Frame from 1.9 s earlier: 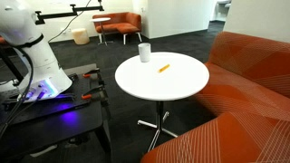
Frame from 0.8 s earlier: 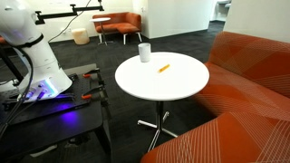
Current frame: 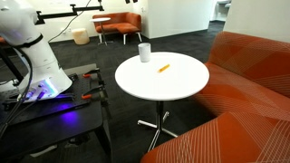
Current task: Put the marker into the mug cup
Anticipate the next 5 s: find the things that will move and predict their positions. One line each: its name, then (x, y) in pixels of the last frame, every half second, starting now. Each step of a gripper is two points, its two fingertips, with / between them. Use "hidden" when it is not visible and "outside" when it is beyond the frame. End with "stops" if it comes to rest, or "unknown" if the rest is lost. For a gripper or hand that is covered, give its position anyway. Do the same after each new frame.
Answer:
gripper: (137, 2)/(129, 3) (149, 13)/(139, 13) (152, 28)/(143, 27) (153, 31)/(144, 29) (163, 39)/(153, 37) (169, 50)/(158, 48) (170, 60)/(160, 57) (170, 65)/(159, 62) (169, 68)/(158, 64) (169, 68)/(159, 64) (170, 69)/(161, 66)

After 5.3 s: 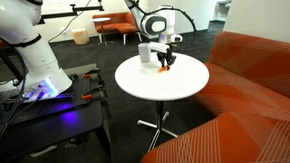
orange marker: (164, 68) (165, 64) (166, 59) (163, 46) (157, 38) (156, 37) (159, 37) (163, 35) (164, 33) (161, 31) (157, 29)
gripper: (169, 69)/(163, 67) (168, 68)/(166, 68) (169, 59)/(167, 59) (166, 46)/(164, 45) (160, 38)/(158, 37) (159, 37)/(157, 36) (162, 37)/(160, 36) (167, 35)/(164, 35) (167, 33)/(165, 32) (163, 31)/(160, 30) (156, 30)/(154, 29)

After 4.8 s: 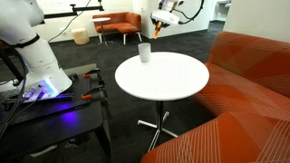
orange marker: (158, 29) (155, 29) (154, 30) (154, 31) (149, 29) (145, 31) (144, 36) (143, 38) hidden hidden hidden
gripper: (159, 30)/(156, 30) (155, 30)/(152, 29) (155, 30)/(153, 29) (156, 31)/(153, 30) (149, 27)/(147, 27) (147, 29)/(145, 28) (145, 34)/(143, 33) (145, 36)/(140, 35) (149, 34)/(139, 33) (150, 27)/(140, 26) (150, 22)/(139, 21)

